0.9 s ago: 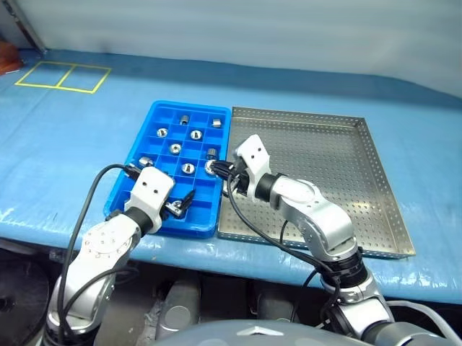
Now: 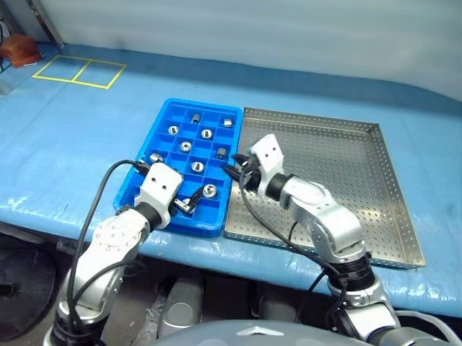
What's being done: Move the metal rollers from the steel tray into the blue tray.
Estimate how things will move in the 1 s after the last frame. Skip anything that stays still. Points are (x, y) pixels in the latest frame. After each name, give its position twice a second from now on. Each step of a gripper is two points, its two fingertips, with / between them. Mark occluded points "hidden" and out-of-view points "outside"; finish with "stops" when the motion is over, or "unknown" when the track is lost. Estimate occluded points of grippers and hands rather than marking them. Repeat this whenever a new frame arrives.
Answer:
left gripper: (204, 187)/(174, 171) (226, 180)/(198, 162) (243, 174)/(215, 156)
right gripper: (222, 166)/(232, 156) (248, 173)/(264, 158) (264, 186)/(286, 165)

